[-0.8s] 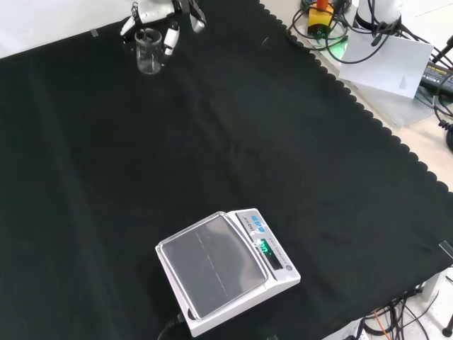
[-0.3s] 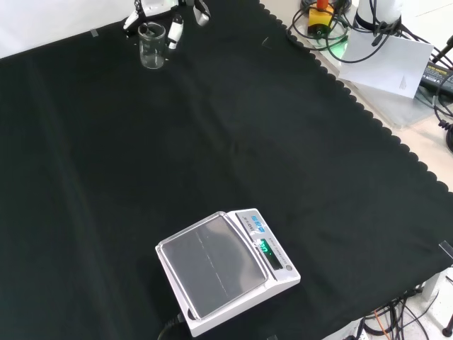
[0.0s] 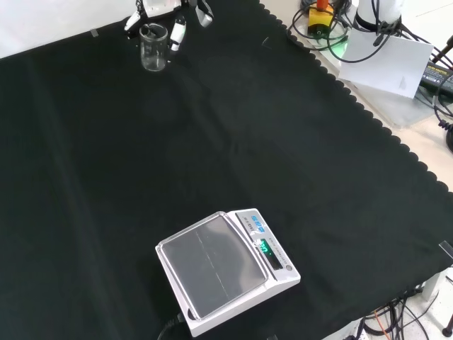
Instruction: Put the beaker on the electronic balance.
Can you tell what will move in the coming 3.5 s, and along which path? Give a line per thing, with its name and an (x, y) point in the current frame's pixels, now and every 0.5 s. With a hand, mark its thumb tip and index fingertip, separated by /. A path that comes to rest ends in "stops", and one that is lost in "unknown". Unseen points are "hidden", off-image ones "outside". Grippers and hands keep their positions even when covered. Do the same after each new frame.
clear glass beaker: (154, 47) (163, 81) (171, 125) (187, 181) (207, 219) (210, 228) (213, 236) (215, 242)
five-fingered robot hand: (170, 57)/(136, 42) (181, 91)/(144, 78) (193, 132)/(149, 122) (211, 186)/(166, 184) (229, 219)/(186, 227) (235, 227)/(188, 238) (241, 235)/(190, 250) (245, 240)/(192, 256)

